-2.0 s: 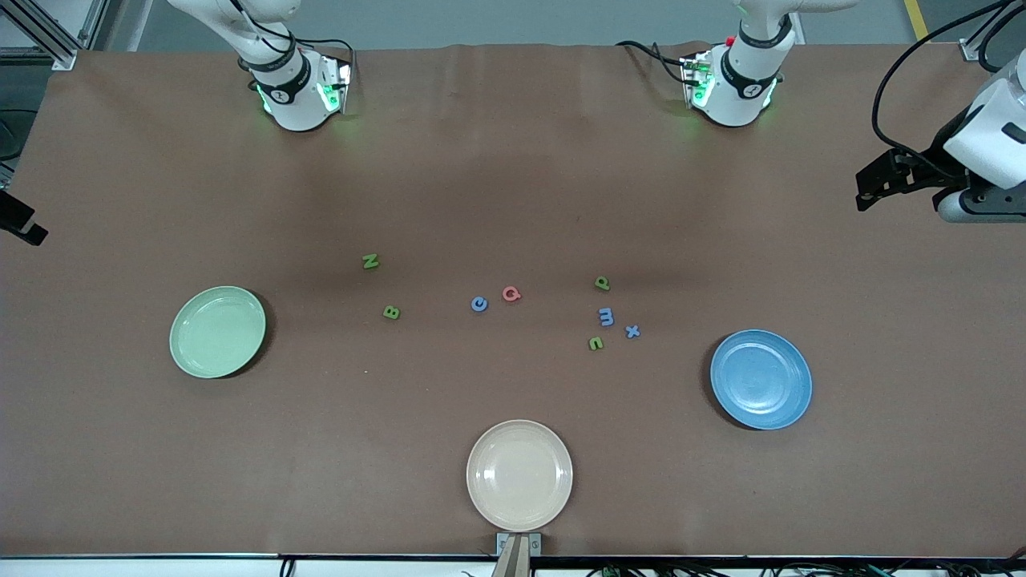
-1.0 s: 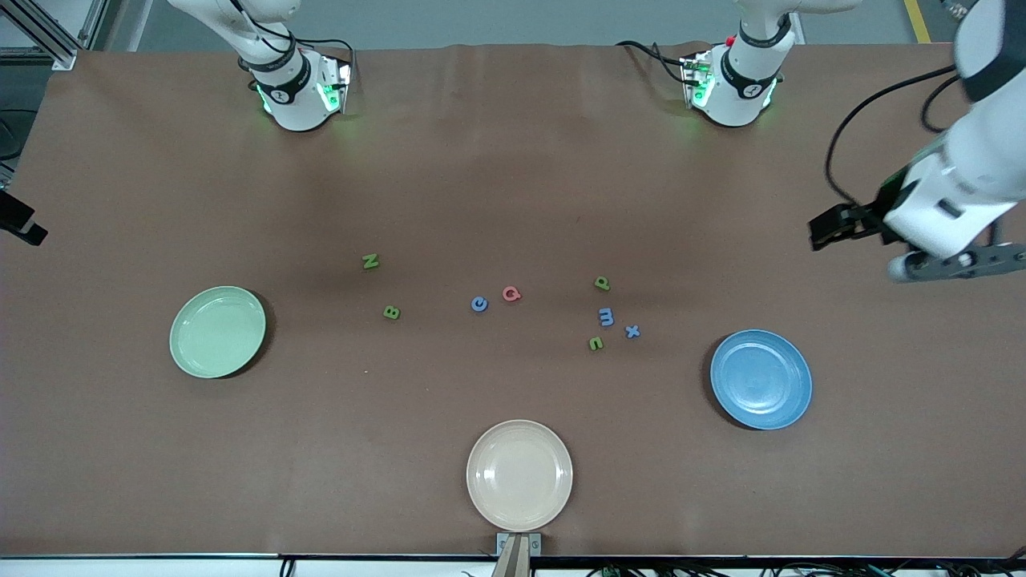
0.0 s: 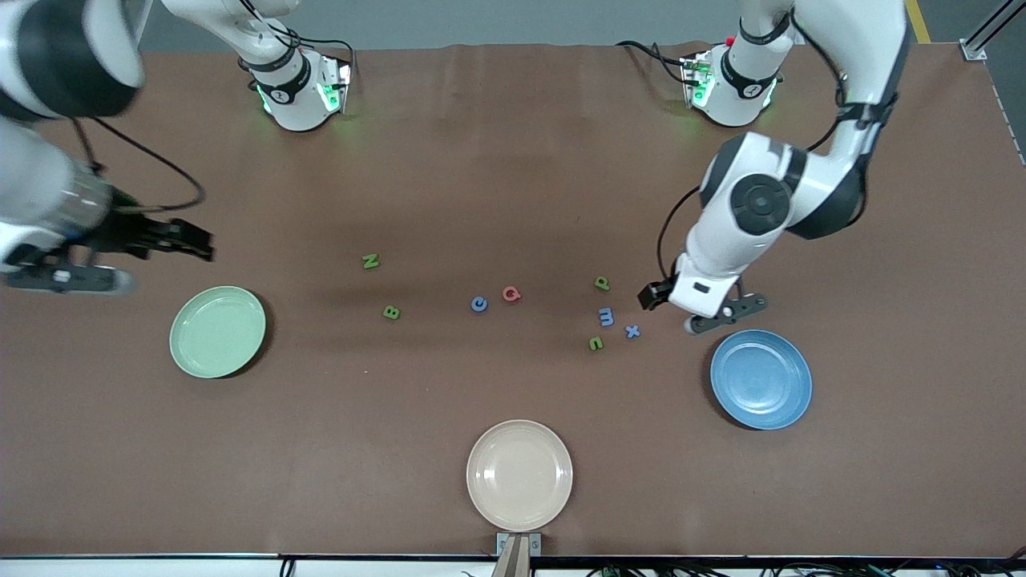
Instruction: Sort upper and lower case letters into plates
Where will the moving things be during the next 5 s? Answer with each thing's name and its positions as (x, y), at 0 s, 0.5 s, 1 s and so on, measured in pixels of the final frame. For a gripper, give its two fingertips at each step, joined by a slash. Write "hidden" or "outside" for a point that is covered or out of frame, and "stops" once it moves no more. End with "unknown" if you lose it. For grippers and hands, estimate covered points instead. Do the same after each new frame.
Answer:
green letter B: (391, 313) (391, 313) (391, 313) (391, 313) (391, 313) (391, 312) (391, 312) (370, 305) (239, 290) (206, 298) (222, 303)
blue letter x: (632, 332) hidden hidden hidden hidden hidden hidden hidden (766, 383) stops
robot's left gripper: (649, 306)/(692, 290) (621, 327)/(655, 311) (618, 337)/(647, 325) (623, 338)/(638, 332) (631, 350)/(642, 346) (713, 388)/(726, 385) (771, 386)/(783, 384) (727, 377)/(766, 368) (618, 334)/(659, 324) (597, 320)/(629, 312) (605, 318)/(620, 315)
robot's right gripper: (158, 254)/(216, 256) (293, 280)/(338, 288) (348, 299)/(386, 313) (367, 309)/(403, 322) (373, 309)/(403, 319) (376, 309)/(401, 318) (383, 312)/(397, 317) (363, 297)/(377, 302) (236, 290)/(253, 292) (204, 307)/(220, 306) (219, 312)/(233, 311)

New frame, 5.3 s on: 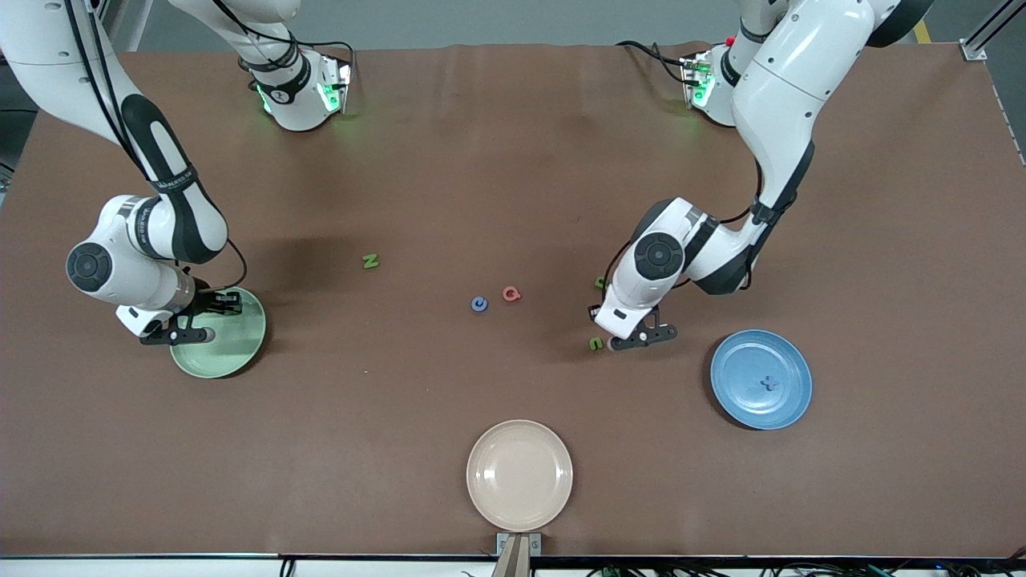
green letter N: (370, 261) (370, 261) (370, 261) (370, 261) (370, 261) (370, 261) (349, 265) (289, 275) (230, 285) (219, 297) (239, 311)
robot's left gripper: (608, 321)/(619, 318) (696, 366)/(708, 363) (768, 383)/(781, 381) (734, 393)/(772, 382) (606, 354)/(644, 338) (584, 347)/(611, 336) (587, 343)/(603, 337) (600, 356)/(611, 351) (683, 386)/(695, 381) (765, 388)/(778, 386) (777, 383)/(790, 382)
robot's right gripper: (223, 310)/(237, 309) (215, 302)/(255, 297) (294, 278)/(336, 279) (348, 270)/(388, 264) (347, 263)/(386, 257) (354, 263)/(381, 259) (359, 263)/(378, 260) (354, 264)/(368, 262) (246, 283)/(263, 280) (211, 304)/(227, 302) (229, 318)/(244, 316)

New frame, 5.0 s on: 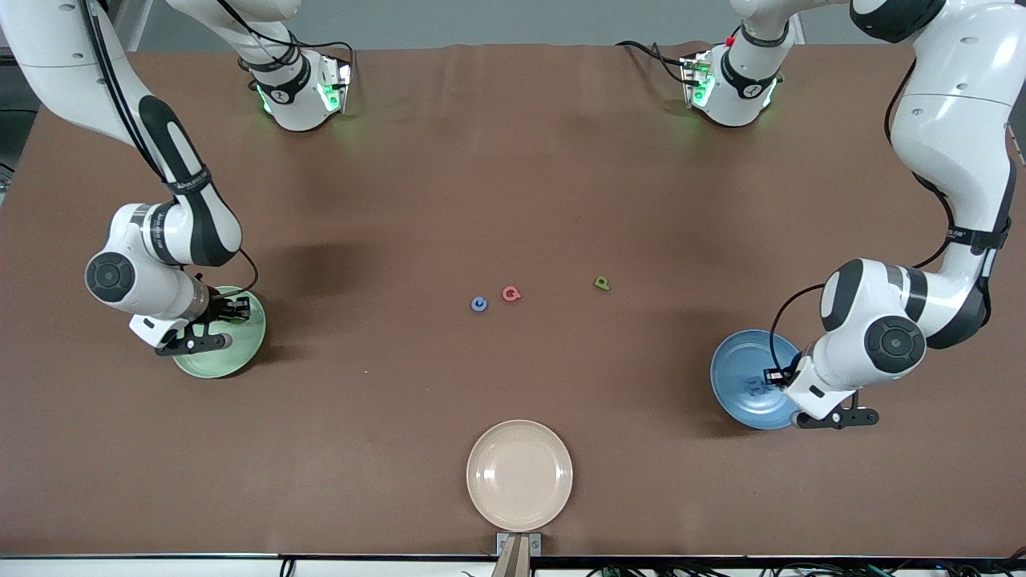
robot's left gripper: (777, 383)/(790, 382) (766, 382)/(788, 381) (726, 347)/(773, 342) (647, 306)/(686, 288) (599, 287)/(629, 267) (597, 294)/(621, 273) (591, 291)/(610, 271) (595, 289)/(603, 281) (611, 328)/(621, 319) (714, 380)/(726, 373) (757, 383)/(775, 376)
robot's right gripper: (229, 318)/(244, 316) (225, 322)/(248, 319) (261, 300)/(303, 298) (384, 273)/(426, 284) (438, 290)/(473, 310) (455, 291)/(487, 311) (463, 294)/(489, 308) (467, 296)/(488, 308) (471, 297)/(488, 308) (474, 299)/(486, 307) (457, 290)/(470, 297)

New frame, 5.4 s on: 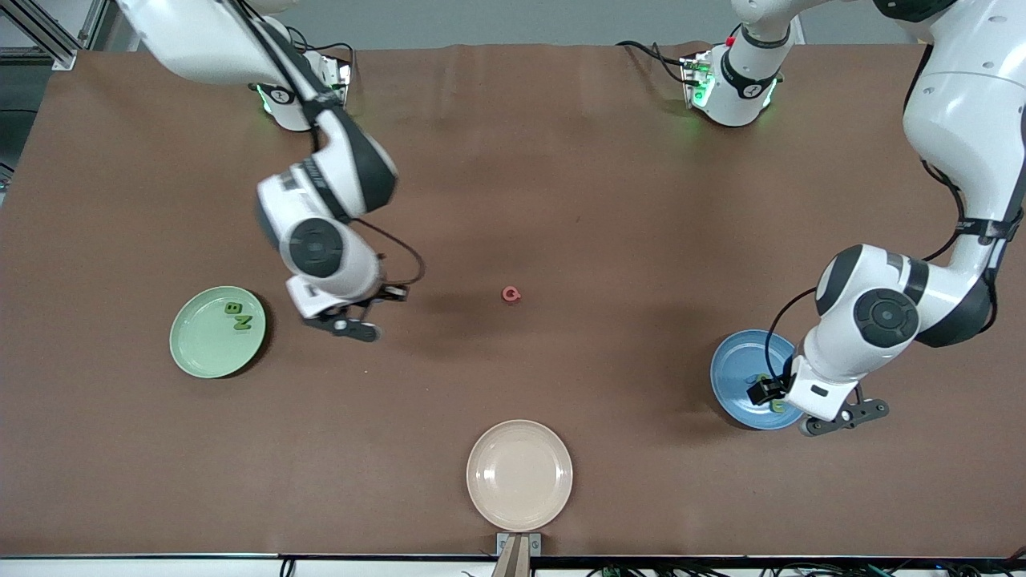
robot's left gripper: (761, 401)/(805, 389) (792, 381)/(846, 371) (840, 322)/(901, 313) (864, 278)/(928, 271) (873, 239)/(941, 236) (882, 216)/(951, 215) stops
robot's right gripper: (364, 290)/(381, 294) (265, 302)/(281, 301) (197, 320)/(213, 316) (206, 327)/(220, 322) (202, 330)/(217, 325) (193, 318)/(231, 307) (345, 258)/(392, 262) (429, 257)/(471, 270) (474, 278)/(508, 300) (489, 280)/(522, 300) (494, 282)/(522, 300)

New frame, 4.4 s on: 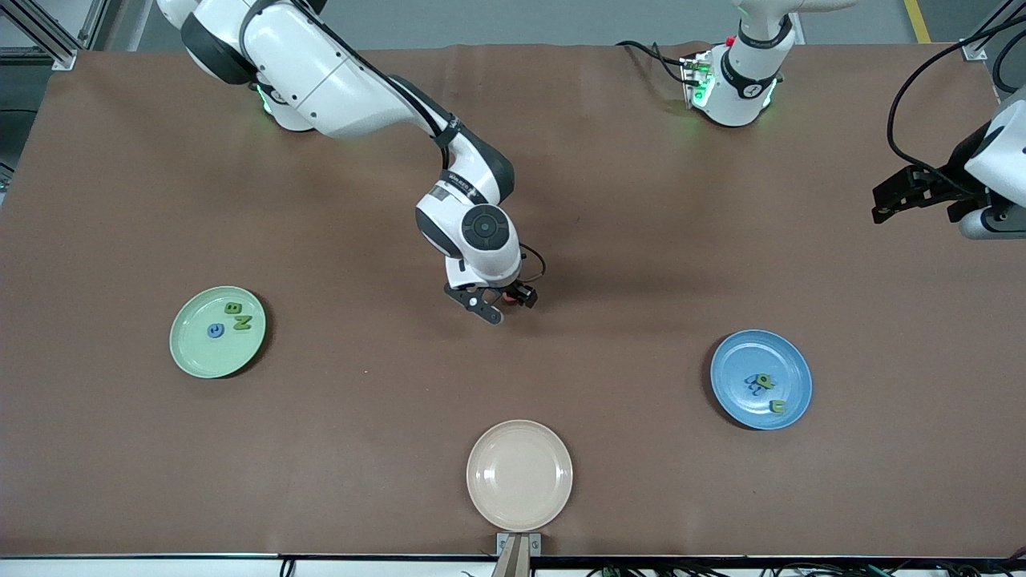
red letter Q: (511, 295) (511, 295) (511, 295) (511, 295) hidden hidden hidden hidden hidden (224, 341) (228, 345)
robot's right gripper: (488, 279)/(521, 300) (492, 282)/(522, 300) (500, 286)/(519, 298) (503, 288)/(518, 297) (489, 286)/(505, 294) (398, 282)/(419, 286) (275, 300)/(297, 298) (208, 326)/(227, 321) (200, 340)/(219, 335) (216, 343)/(234, 338) (169, 321)/(215, 316)

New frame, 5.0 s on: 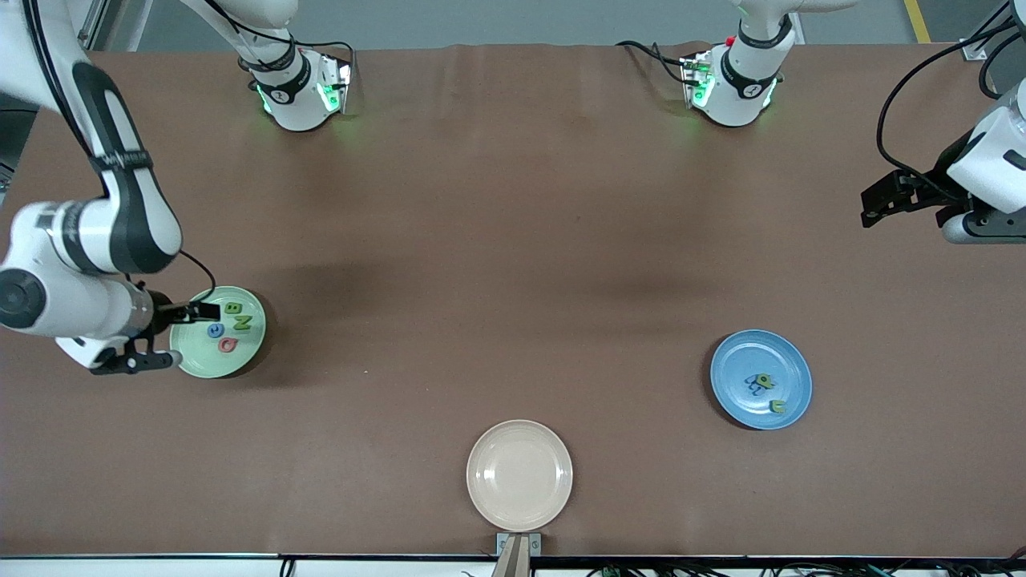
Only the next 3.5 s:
robot's left gripper: (866, 222)/(935, 222) (867, 223)/(936, 223) (868, 226)/(937, 225) (861, 236)/(929, 237) (848, 253)/(912, 253) (825, 321)/(880, 320) (824, 334)/(878, 332) (846, 267)/(911, 268)
robot's right gripper: (170, 322)/(216, 317) (118, 244)/(175, 243) (125, 216)/(182, 218) (84, 208)/(144, 214) (56, 205)/(116, 212) (55, 206)/(115, 212) (37, 204)/(100, 211) (24, 201)/(88, 209)

